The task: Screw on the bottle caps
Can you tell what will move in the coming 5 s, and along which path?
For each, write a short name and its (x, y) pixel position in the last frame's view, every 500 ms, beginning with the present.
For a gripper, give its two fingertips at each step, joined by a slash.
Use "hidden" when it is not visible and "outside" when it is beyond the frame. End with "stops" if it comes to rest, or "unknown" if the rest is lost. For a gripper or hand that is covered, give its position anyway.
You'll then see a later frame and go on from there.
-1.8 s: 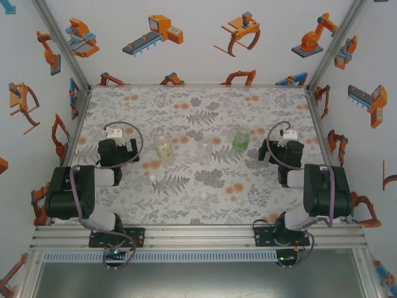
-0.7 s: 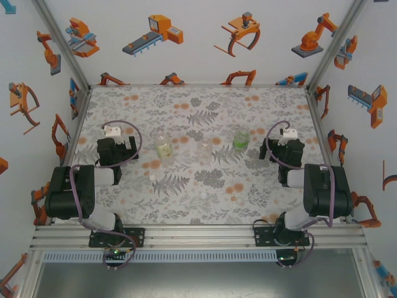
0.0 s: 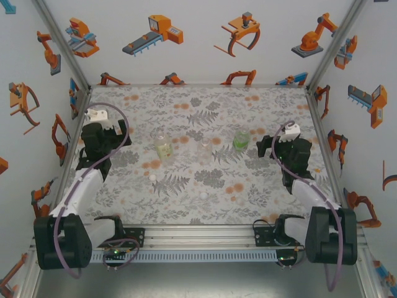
green-label clear bottle: (241, 140) (241, 140) (241, 140) (241, 141) (242, 142) (243, 144) (230, 144) (216, 145) (205, 145) (203, 143) (193, 140)
robot's left gripper: (103, 127)/(126, 124) (107, 131)/(129, 129) (106, 135)/(128, 133) (106, 136)/(128, 134) (105, 124)/(128, 124) (151, 119)/(165, 131) (194, 136)/(198, 160) (212, 145)/(211, 169) (214, 150)/(212, 166) (213, 149)/(212, 164) (197, 139)/(202, 152)
robot's right gripper: (261, 135)/(280, 133) (238, 137)/(257, 132) (233, 130)/(249, 126) (236, 128)/(245, 125) (240, 130)/(250, 128) (238, 130)/(248, 125) (217, 137)/(222, 127) (200, 143)/(201, 130) (196, 147)/(197, 133) (196, 148)/(198, 130) (216, 137)/(227, 119)

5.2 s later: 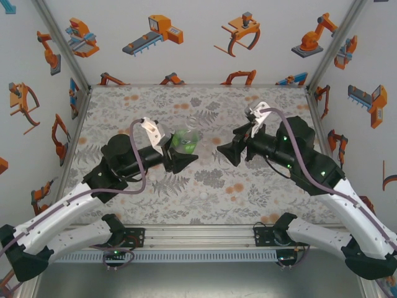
green-label clear bottle: (185, 138) (176, 135) (174, 136) (175, 136) (175, 135) (175, 135) (169, 138) stops
robot's left gripper: (189, 136)/(195, 149) (179, 136)/(186, 147) (177, 136)/(185, 147) (178, 137)/(186, 147) (178, 136)/(186, 146) (177, 136)/(185, 146) (171, 138)/(180, 148) stops
robot's right gripper: (219, 136)/(232, 123) (224, 158)/(235, 155) (231, 177)/(242, 178) (232, 188)/(245, 189) (234, 191)/(243, 192) (232, 182)/(240, 183) (233, 177)/(241, 177) (232, 173)/(242, 173) stops

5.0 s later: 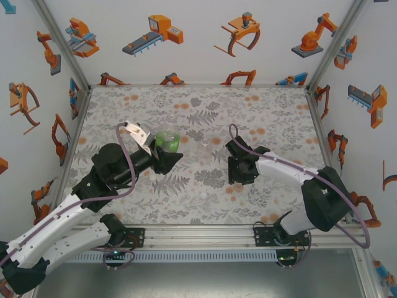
robot's right gripper: (231, 173)/(241, 174) (231, 173)/(241, 174) (233, 177)/(242, 178) (231, 175)/(235, 175) (232, 171)/(239, 175) (236, 174)/(242, 176) (227, 171)/(231, 174) (233, 168)/(239, 172) (230, 167)/(240, 169) (227, 172)/(237, 172) (225, 174)/(234, 174)

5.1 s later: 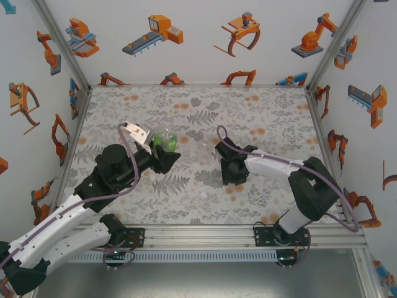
green-label clear bottle: (166, 137) (166, 137) (173, 143) (184, 174) (185, 177) (184, 179) (184, 181) (183, 181) (184, 178) (186, 176) (188, 178)
white bottle cap: hidden hidden hidden hidden (207, 167) (203, 174) (200, 177) (199, 177) hidden hidden (202, 174)
robot's left gripper: (167, 138)/(177, 145) (167, 138)/(177, 145) (173, 143)/(182, 152) (185, 168)/(187, 183) (183, 172)/(185, 187) (184, 175)/(184, 190) (184, 177)/(184, 192) (185, 178)/(185, 193) (181, 174)/(183, 188) (187, 171)/(188, 185) (187, 174)/(188, 188)
robot's right gripper: (225, 174)/(234, 174) (226, 175)/(233, 175) (224, 167)/(231, 166) (213, 151)/(218, 148) (203, 164)/(204, 155) (199, 173)/(199, 163) (196, 178)/(196, 167) (196, 174)/(197, 165) (197, 159)/(202, 163) (200, 149)/(210, 153) (202, 169)/(208, 154)

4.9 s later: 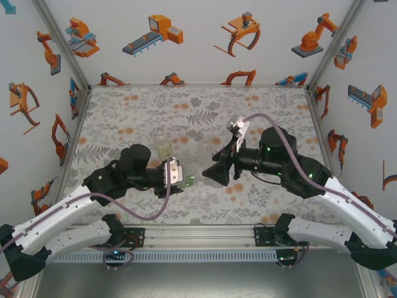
green-label clear bottle: (188, 178) (188, 179) (188, 179) (187, 177) (187, 175) (190, 176) (192, 177) (195, 178) (194, 175) (192, 172) (192, 170)
robot's left gripper: (187, 173)/(188, 188) (188, 175)/(188, 190) (188, 175)/(188, 190) (188, 174)/(188, 189) (186, 170)/(188, 184) (193, 170)/(194, 185) (195, 174)/(194, 189) (196, 174)/(195, 189) (193, 172)/(192, 187) (191, 165)/(192, 179) (192, 164)/(194, 179)
robot's right gripper: (203, 160)/(210, 148) (202, 181)/(201, 165) (199, 178)/(198, 166) (198, 169)/(200, 160) (204, 152)/(209, 156) (205, 147)/(216, 146) (207, 176)/(210, 157) (204, 176)/(204, 165) (201, 167)/(204, 159) (209, 150)/(213, 154) (209, 145)/(218, 147)

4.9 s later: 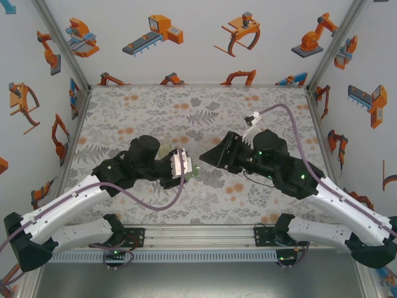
green-label clear bottle: (192, 169) (191, 172) (190, 176) (188, 179) (187, 176) (188, 174) (189, 172) (189, 172) (189, 171) (193, 169) (212, 158)
robot's left gripper: (192, 164)/(193, 178) (191, 167)/(192, 182) (190, 173)/(190, 188) (188, 175)/(187, 190) (187, 173)/(187, 188) (187, 168)/(188, 182) (188, 168)/(190, 182) (189, 167)/(191, 181) (189, 166)/(191, 180) (189, 165)/(191, 179) (186, 154)/(192, 178)
robot's right gripper: (208, 144)/(216, 149) (205, 157)/(213, 148) (205, 177)/(207, 159) (197, 175)/(198, 165) (196, 166)/(199, 158) (205, 152)/(210, 155) (204, 148)/(212, 154) (203, 151)/(210, 156) (202, 152)/(209, 156) (203, 151)/(209, 155) (227, 140)/(234, 144)

